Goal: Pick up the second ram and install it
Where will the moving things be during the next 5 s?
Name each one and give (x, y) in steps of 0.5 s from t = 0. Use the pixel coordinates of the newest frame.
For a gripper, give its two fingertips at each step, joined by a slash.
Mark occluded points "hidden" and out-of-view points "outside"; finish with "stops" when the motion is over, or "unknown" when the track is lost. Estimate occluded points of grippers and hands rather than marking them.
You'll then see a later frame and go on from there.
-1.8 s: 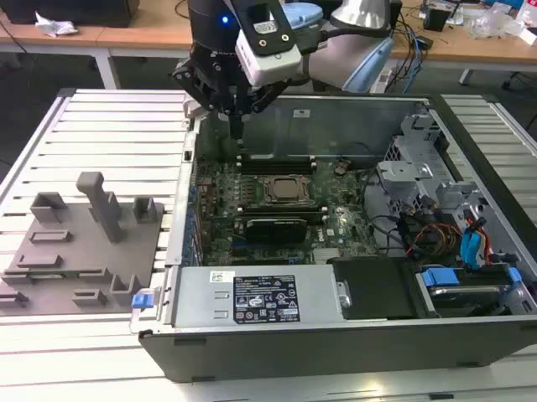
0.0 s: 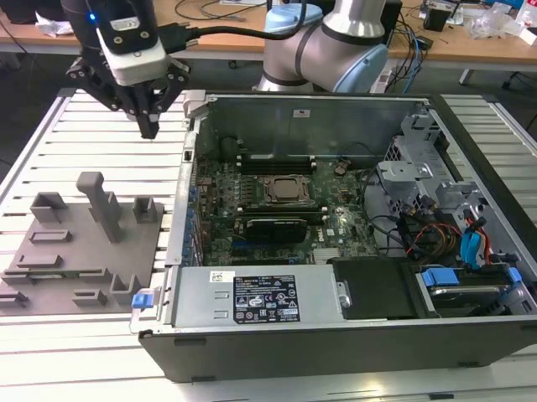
gripper: (150, 145)/(149, 145) (135, 145)/(135, 145) (119, 146)/(118, 146) (101, 147)/(100, 147) (80, 147)/(79, 147) (53, 149)/(52, 149) (38, 151)/(38, 151) (28, 161)/(28, 161) (17, 184)/(17, 184) stops

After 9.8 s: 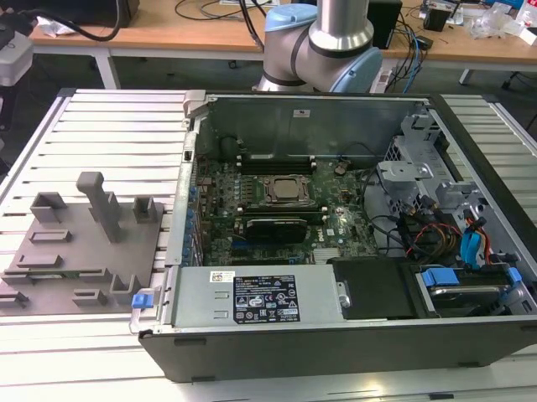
gripper: (11, 184)/(10, 184) (10, 184)/(9, 184) (9, 185)/(8, 185) (8, 186)/(8, 186) (7, 186)/(7, 187) (7, 186)/(7, 187) (12, 178)/(2, 195) (12, 179)/(2, 196) (15, 182)/(5, 199) (17, 184)/(7, 201) (18, 186)/(8, 203)

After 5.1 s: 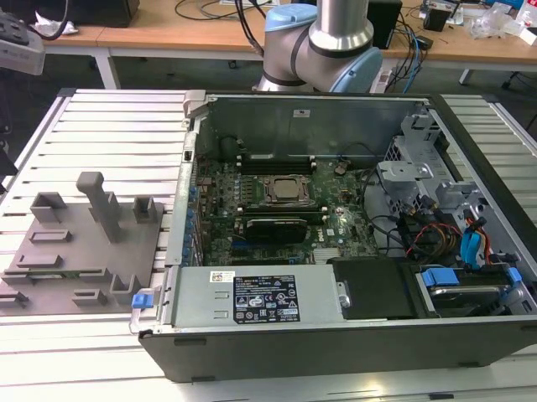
gripper: (18, 187)/(9, 204) (22, 191)/(13, 208) (24, 194)/(15, 211) (25, 196)/(16, 213) (27, 199)/(19, 216) (29, 201)/(20, 218) (31, 204)/(22, 220) (33, 206)/(25, 223) (35, 209)/(26, 225) (36, 211)/(28, 227) (37, 212)/(29, 229)

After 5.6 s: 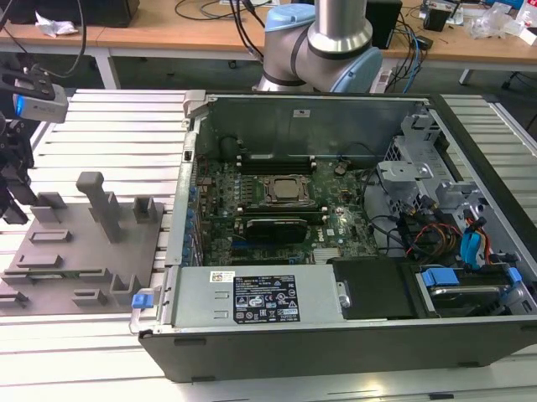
gripper: (40, 215)/(32, 231) (41, 217)/(33, 233) (44, 221)/(36, 237) (45, 226)/(37, 243) (46, 230)/(39, 246) (48, 233)/(41, 250) (51, 237)/(44, 253) (52, 239)/(45, 255) (54, 240)/(47, 257) (55, 243)/(49, 259) (57, 245)/(50, 261)

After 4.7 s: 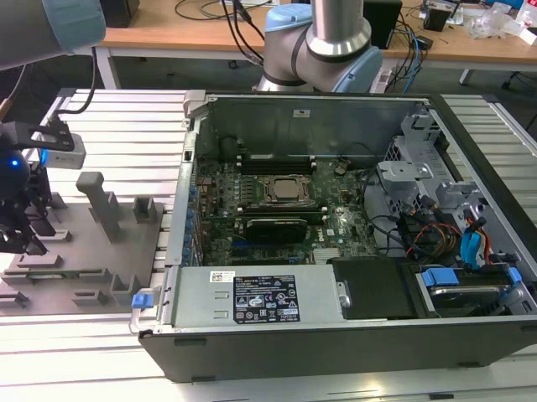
green RAM stick: (55, 275) (55, 275) (55, 275) (55, 275) (55, 275) (55, 275) (55, 275) (53, 271) (52, 266) (52, 265) (50, 261)
gripper: (56, 244)/(49, 260) (57, 246)/(51, 262) (59, 247)/(52, 263) (61, 252)/(54, 268) (62, 260)/(55, 276) (64, 263)/(58, 279) (67, 267)/(61, 283) (70, 272)/(64, 288) (64, 275)/(63, 278) (63, 274)/(62, 276) (60, 270)/(59, 273)

